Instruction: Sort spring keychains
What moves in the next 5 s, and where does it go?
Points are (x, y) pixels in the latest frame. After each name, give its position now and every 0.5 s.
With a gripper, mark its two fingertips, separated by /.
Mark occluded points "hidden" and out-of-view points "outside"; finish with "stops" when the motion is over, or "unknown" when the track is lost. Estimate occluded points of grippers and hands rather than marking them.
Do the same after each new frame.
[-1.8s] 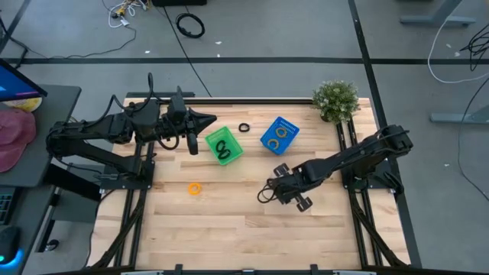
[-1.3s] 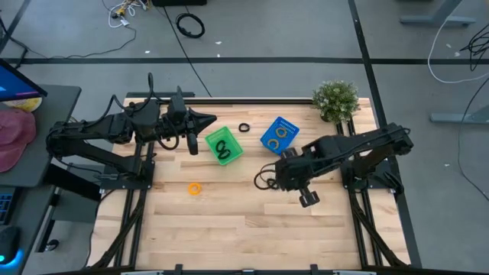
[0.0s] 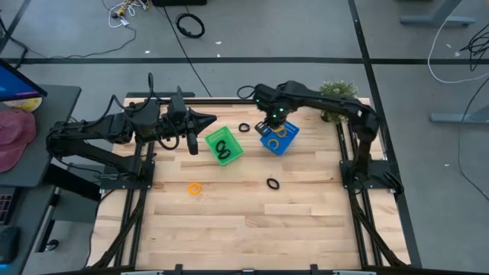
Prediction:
robot's left gripper: (216, 117)/(217, 117) (216, 117)/(217, 118) (216, 117)/(216, 118) (216, 117)/(216, 118) (216, 117)/(216, 118) (216, 116)/(216, 117) (210, 113)/(210, 113) (183, 151)/(183, 152) (184, 161)/(192, 164) (187, 179)/(197, 181) (191, 186)/(199, 188)
robot's right gripper: (271, 127)/(271, 127) (273, 132)/(273, 132) (274, 136)/(274, 136) (273, 138)/(274, 138) (277, 137)/(281, 134) (288, 130)/(288, 130) (290, 128)/(290, 128) (287, 126)/(287, 126) stops

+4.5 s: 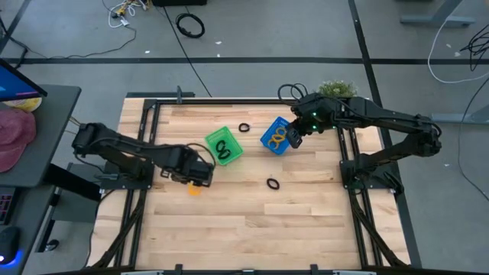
orange spring keychain: (195, 189) (195, 189) (195, 189) (196, 189) (194, 188) (197, 173) (200, 155) (205, 138) (224, 128) (251, 126) (252, 127)
robot's left gripper: (187, 179)/(197, 181) (191, 186)/(199, 188) (186, 184)/(195, 185) (190, 189)/(198, 191) (192, 189)/(193, 189) (192, 156)/(192, 156) (192, 132)/(192, 132) (200, 134)/(200, 135) (221, 121)/(221, 121) (250, 122)/(250, 122) (252, 123)/(252, 123)
robot's right gripper: (285, 128)/(285, 127) (284, 127)/(284, 127) (283, 126)/(283, 126) (282, 126)/(283, 126) (282, 126)/(283, 126) (283, 126)/(283, 126) (282, 125)/(282, 125) (273, 127)/(273, 126) (269, 135)/(269, 131) (264, 137)/(263, 125) (251, 143)/(250, 131)

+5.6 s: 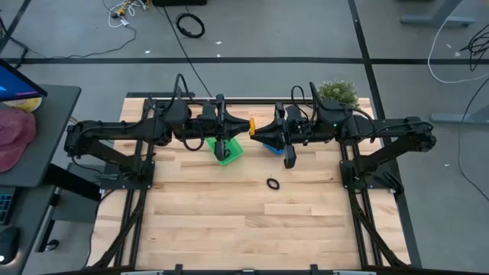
orange spring keychain: (252, 127) (252, 128) (273, 123) (293, 110) (291, 99) (286, 105) (284, 120) (281, 134) (282, 137) stops
robot's left gripper: (252, 123)/(252, 124) (252, 118)/(252, 125) (237, 112)/(238, 127) (226, 106)/(229, 120) (223, 100)/(228, 113) (223, 105)/(228, 117) (223, 107)/(228, 120) stops
robot's right gripper: (251, 137)/(250, 136) (251, 136)/(251, 136) (271, 128)/(271, 128) (306, 114)/(306, 114) (291, 98)/(291, 98) (283, 115)/(283, 115) (282, 134)/(282, 134) (283, 132)/(283, 132) (281, 135)/(281, 135) (280, 138)/(284, 135) (281, 134)/(283, 132)

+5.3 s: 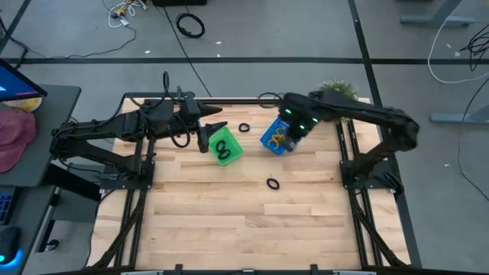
black spring keychain: (273, 183) (273, 183) (273, 183) (273, 183) (273, 183) (273, 183) (273, 183) (272, 183) (266, 176) (250, 155) (244, 135)
robot's left gripper: (222, 110)/(227, 122) (225, 116)/(228, 129) (216, 118)/(217, 125) (208, 121)/(208, 121) stops
robot's right gripper: (287, 140)/(287, 140) (312, 146)/(312, 145) (297, 139)/(297, 137) (251, 137)/(252, 129) (272, 168)/(271, 161) (271, 178)/(268, 171) (272, 180)/(269, 174) (271, 179)/(269, 177) (266, 175)/(266, 175) (259, 149)/(259, 149) (255, 117)/(255, 117)

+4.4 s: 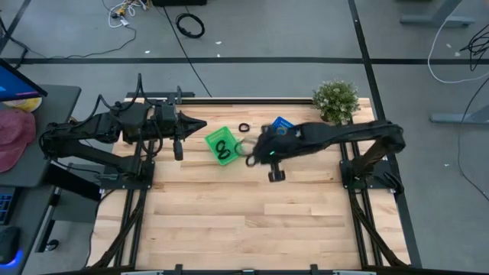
black spring keychain: (251, 160) (245, 139) (239, 118) (230, 119) (230, 119) (231, 119) (206, 114) (212, 101) (217, 121) (222, 141) (222, 145)
robot's left gripper: (207, 123)/(207, 124) (207, 119)/(207, 120) (215, 116)/(216, 125) (230, 112)/(234, 128) (230, 114)/(231, 121) (230, 116)/(230, 118) (206, 111)/(206, 112) (212, 97)/(212, 97) (220, 125)/(220, 126) (225, 138)/(225, 139) (227, 140)/(228, 141)
robot's right gripper: (259, 157)/(259, 157) (258, 120)/(258, 120) (246, 107)/(246, 107) (235, 113)/(235, 113) (235, 113)/(235, 113) (235, 115)/(236, 112) (252, 118)/(258, 108) (255, 110)/(262, 101) (256, 112)/(263, 103) stops

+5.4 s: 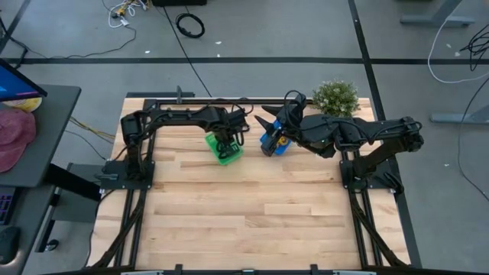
robot's left gripper: (228, 142)/(228, 143) (220, 146)/(222, 149) (222, 136)/(227, 145) (219, 104)/(226, 112) (215, 110)/(217, 116) (211, 111)/(213, 115) (211, 112)/(212, 116) (211, 114)/(212, 118) stops
robot's right gripper: (255, 116)/(262, 107) (255, 116)/(262, 107) (255, 116)/(262, 107) (256, 116)/(262, 107) (251, 108)/(257, 99) (240, 91)/(244, 84) (239, 113)/(244, 108) (238, 124)/(243, 121) (243, 115)/(248, 113) (258, 120)/(256, 113) (250, 119)/(246, 113)

